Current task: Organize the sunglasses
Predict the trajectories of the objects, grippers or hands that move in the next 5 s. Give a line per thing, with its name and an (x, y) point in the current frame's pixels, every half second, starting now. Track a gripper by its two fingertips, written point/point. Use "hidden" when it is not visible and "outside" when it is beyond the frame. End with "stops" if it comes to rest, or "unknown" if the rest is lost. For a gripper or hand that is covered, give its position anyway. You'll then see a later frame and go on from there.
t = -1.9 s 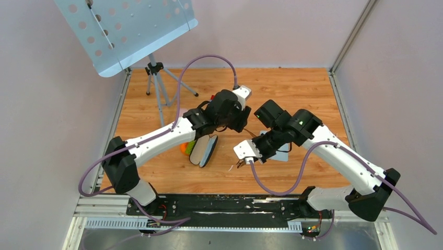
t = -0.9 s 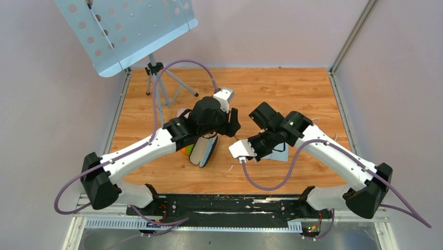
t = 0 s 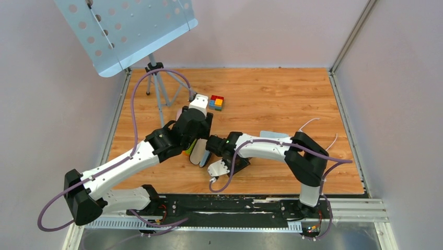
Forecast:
robot's left gripper: (196, 121)/(209, 125) (202, 123)/(215, 127) (201, 125)/(214, 129) (201, 126)/(214, 131) (208, 122)/(221, 128) (227, 123)/(236, 130) (230, 138)/(237, 144) (234, 146)/(240, 151) (220, 132)/(229, 138) (193, 129)/(204, 141) (226, 156)/(225, 172)
robot's right gripper: (245, 165)/(242, 161) (250, 157)/(248, 154) (248, 160)/(247, 157) (249, 160)/(247, 158) (251, 158)/(251, 158) (252, 167)/(252, 167) (250, 165)/(250, 165) (244, 155)/(244, 155) (248, 160)/(248, 160) (248, 157)/(248, 157) (242, 156)/(242, 156)

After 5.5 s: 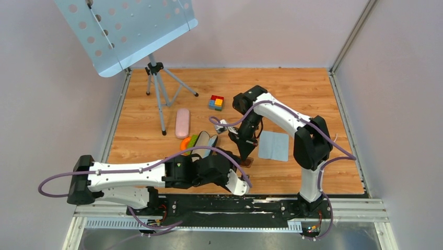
brown sunglasses: (242, 160) hidden hidden hidden hidden (201, 140) (202, 139) (202, 140) (204, 142) (206, 144) (208, 145)
robot's left gripper: (231, 153)/(227, 169) (230, 153)/(226, 165) (231, 154)/(227, 164) (226, 155)/(224, 165) (208, 152)/(214, 162) (192, 150)/(202, 152) (196, 151)/(204, 151) (195, 150)/(202, 150) (197, 152)/(205, 153) (199, 153)/(207, 153) (201, 154)/(208, 154)
robot's right gripper: (243, 160)/(243, 160) (243, 162)/(243, 162) (244, 163)/(244, 163) (243, 156)/(240, 152) (241, 125)/(240, 120) (243, 132)/(243, 129) (243, 140)/(243, 137) (236, 152)/(236, 150) (229, 155)/(229, 153) stops

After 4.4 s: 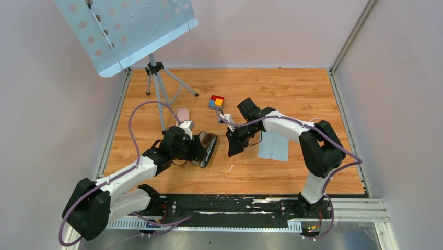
brown sunglasses: (206, 144) (207, 145) (216, 146) (224, 146) (232, 148) (234, 150) (234, 150) (233, 149) stops
black glasses case: (204, 149) (205, 149) (213, 148) (221, 147) (229, 147) stops
robot's left gripper: (199, 153)/(207, 153) (201, 154)/(208, 154) (207, 156)/(215, 156) (218, 153)/(225, 156) (222, 153)/(228, 158) (222, 153)/(227, 160) (221, 152)/(227, 159) (220, 150)/(226, 157) (216, 147)/(224, 157) (216, 145)/(225, 156) (217, 153)/(225, 157)
robot's right gripper: (228, 156)/(229, 153) (230, 158)/(231, 156) (231, 158)/(232, 156) (235, 150)/(236, 147) (244, 132)/(246, 126) (242, 135)/(238, 127) (241, 141)/(238, 134) (237, 137)/(237, 135) (237, 136)/(237, 135) stops

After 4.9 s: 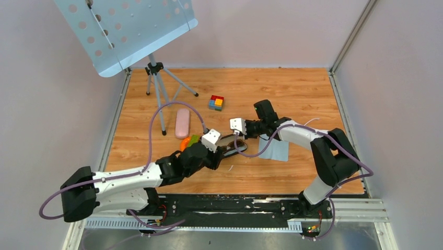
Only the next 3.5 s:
black glasses case: (231, 145) (229, 142) (228, 141) (226, 143) (221, 145) (218, 147) stops
robot's left gripper: (215, 149)/(224, 155) (226, 161)/(227, 161) (226, 156)/(226, 156) (231, 153)/(231, 153) (232, 153)/(232, 153) (227, 152)/(227, 152) (227, 149)/(229, 150) (207, 144)/(218, 148)
robot's right gripper: (238, 134)/(238, 133) (239, 129)/(239, 128) (239, 132)/(239, 131) (239, 145)/(238, 139) (231, 150)/(228, 141) (231, 164)/(227, 154) (237, 161)/(233, 150) (255, 145)/(257, 132)

